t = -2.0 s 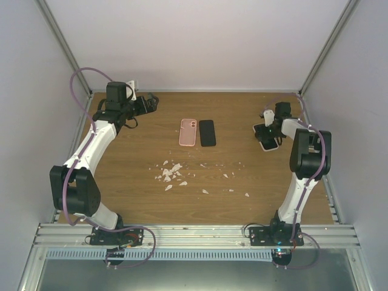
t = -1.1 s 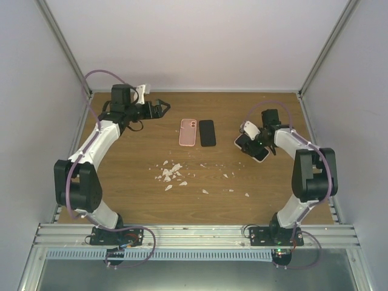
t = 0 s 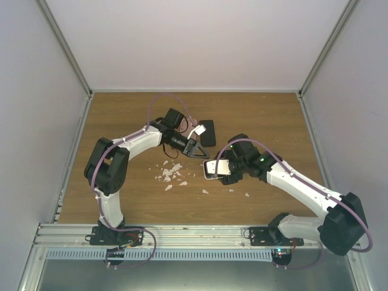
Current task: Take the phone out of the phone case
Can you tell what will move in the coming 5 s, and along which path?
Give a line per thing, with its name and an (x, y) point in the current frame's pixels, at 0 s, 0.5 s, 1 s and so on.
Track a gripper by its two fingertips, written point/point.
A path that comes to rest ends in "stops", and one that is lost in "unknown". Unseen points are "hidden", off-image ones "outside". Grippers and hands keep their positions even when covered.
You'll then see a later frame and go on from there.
black smartphone: (222, 170) (224, 173) (224, 171) (220, 160) (204, 118) (196, 90) (191, 87) (189, 90) (189, 90) (194, 94) (201, 102)
off-white phone case: (222, 170) (224, 173) (224, 171) (220, 160) (204, 118) (196, 90) (191, 87) (189, 90) (189, 90) (194, 94) (201, 102)
robot's left gripper: (207, 157)/(209, 158) (211, 164)/(212, 165) (211, 166)/(212, 166) (208, 159)/(209, 159) (189, 121)/(189, 121) (180, 94)/(180, 94) (175, 98)/(175, 98) (174, 100)/(174, 100) (174, 101)/(174, 101) (178, 105)/(178, 105) (179, 111)/(180, 116)
robot's right gripper: (219, 178)/(216, 159) (221, 181)/(216, 162) (221, 180)/(216, 161) (220, 175)/(216, 153) (211, 139)/(218, 112) (219, 100)/(236, 81) (219, 90)/(223, 84) (196, 91)/(198, 89) (190, 90)/(191, 90) (196, 93)/(197, 93) (204, 102)/(204, 101)

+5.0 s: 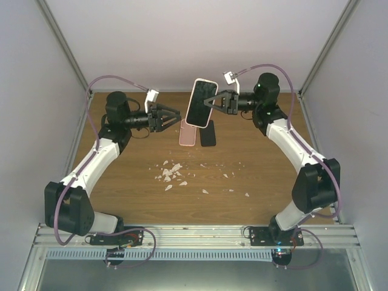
black smartphone: (202, 103) (205, 108) (205, 109) (206, 109) (207, 110) (207, 112) (207, 112) (207, 112) (208, 111) (207, 109) (203, 112)
off-white phone case: (202, 103) (205, 108) (205, 109) (206, 109) (207, 110) (207, 112) (207, 112) (207, 112) (208, 111) (207, 109) (203, 112)
robot's left gripper: (179, 113)/(180, 118) (185, 123)/(186, 129) (187, 123)/(189, 127) (187, 122)/(189, 126) (187, 121)/(188, 124) (183, 120)/(185, 123) (186, 124)/(187, 129) (189, 126)/(189, 130) (188, 125)/(189, 128) (187, 122)/(188, 125) (185, 125)/(187, 127)
robot's right gripper: (205, 102)/(204, 101) (208, 107)/(208, 107) (208, 108)/(208, 108) (209, 108)/(209, 108) (210, 108)/(210, 107) (211, 111)/(210, 110) (210, 111)/(209, 110) (210, 110)/(209, 110) (211, 110)/(211, 109) (211, 109)/(210, 108) (205, 112)/(205, 111)

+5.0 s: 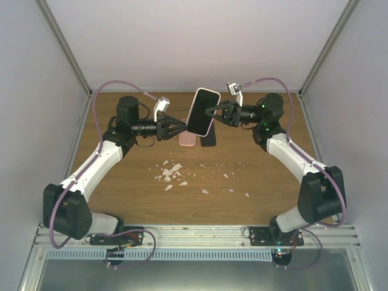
black smartphone: (202, 112) (198, 120) (195, 128) (195, 134) (192, 135) (190, 136) (190, 134) (185, 130) (181, 125) (176, 121) (176, 121)
off-white phone case: (202, 112) (198, 120) (195, 128) (195, 134) (192, 135) (190, 136) (190, 134) (185, 130) (180, 125) (176, 121) (176, 121)
robot's left gripper: (185, 125)/(187, 127) (186, 127)/(187, 129) (187, 131)/(188, 134) (189, 137)/(190, 140) (190, 138)/(190, 141) (190, 137)/(190, 140) (189, 137)/(189, 138) (184, 127)/(184, 127) (178, 123)/(179, 122) (175, 124)/(176, 123) (175, 124)/(175, 123)
robot's right gripper: (205, 112)/(204, 111) (198, 123)/(197, 122) (197, 129)/(197, 128) (196, 134)/(196, 133) (194, 136)/(193, 135) (192, 136)/(191, 135) (192, 134)/(191, 133) (196, 121)/(194, 115) (192, 118)/(200, 106) (176, 137)/(184, 118) (174, 137)/(182, 119)

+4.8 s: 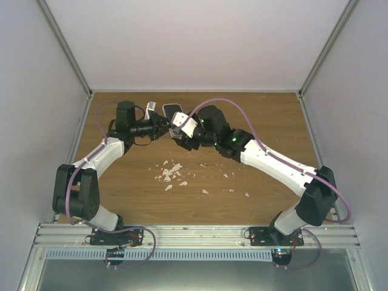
black smartphone: (176, 121) (176, 120) (175, 115) (175, 116) (176, 119) (176, 119) (176, 124) (188, 110) (204, 106) (216, 112) (219, 112)
off-white phone case: (176, 121) (175, 120) (174, 115) (174, 117) (176, 119) (176, 119) (175, 125) (171, 128) (174, 139) (180, 161) (181, 169)
robot's left gripper: (175, 124)/(175, 123) (174, 123)/(175, 122) (173, 119)/(173, 118) (173, 119)/(174, 118) (175, 122)/(175, 121) (175, 122)/(175, 121) (173, 127)/(174, 126) (169, 133)/(169, 132) (171, 144)/(172, 143) (177, 166)/(178, 166) (178, 173)/(179, 172)
robot's right gripper: (174, 138)/(182, 119) (173, 135)/(180, 119) (174, 130)/(179, 120) (177, 125)/(180, 119) (180, 127)/(182, 121) (180, 123)/(181, 122) (181, 128)/(181, 127) (191, 112)/(191, 111) (210, 108)/(211, 107) (225, 116)/(226, 114) (226, 115)/(227, 114)

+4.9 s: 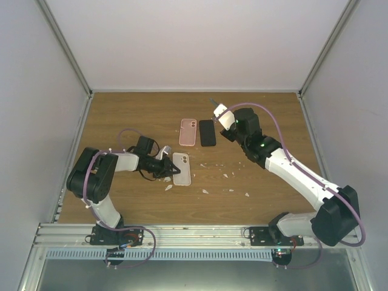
black smartphone: (219, 112) (219, 112) (217, 112) (214, 103) (212, 94) (203, 98) (197, 103) (192, 106) (188, 111) (186, 124) (199, 146)
robot's left gripper: (179, 173)/(180, 172) (176, 173)/(184, 168) (169, 163)/(182, 158) (172, 120)/(183, 116) (176, 106)/(183, 100) (181, 110)/(184, 103) (183, 110)/(184, 104) (183, 106)/(184, 103) (178, 105)/(178, 104) (170, 110)/(170, 109) (196, 141)/(196, 141)
robot's right gripper: (226, 115)/(227, 114) (226, 116)/(227, 115) (225, 116)/(226, 115) (227, 98)/(228, 97) (217, 105)/(218, 104) (209, 113)/(209, 113) (204, 118)/(204, 118) (199, 122)/(199, 122) (195, 125)/(199, 113) (200, 131)/(203, 112) (209, 120)/(221, 97)

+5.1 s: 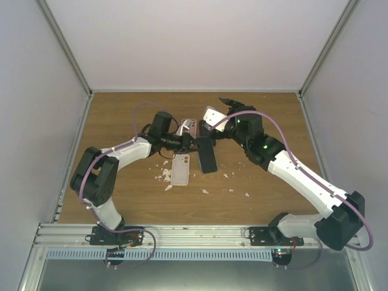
black smartphone: (207, 155) (208, 164) (208, 168) stops
robot's left gripper: (202, 148)/(202, 147) (205, 158)/(206, 158) (206, 162)/(207, 162) (204, 161)/(207, 160) (202, 161)/(207, 160) (200, 161)/(208, 159) (199, 157)/(208, 155) (194, 141)/(203, 141) (168, 111)/(182, 110) (131, 98)/(147, 97) (111, 115)/(129, 114)
robot's right gripper: (209, 122)/(221, 98) (210, 112)/(225, 89) (208, 113)/(224, 89) (208, 113)/(224, 89) (208, 113)/(223, 89) (207, 114)/(222, 90) (207, 114)/(222, 90) (208, 106)/(225, 83) (224, 95)/(244, 77) (255, 98)/(279, 87) (264, 122)/(286, 115)

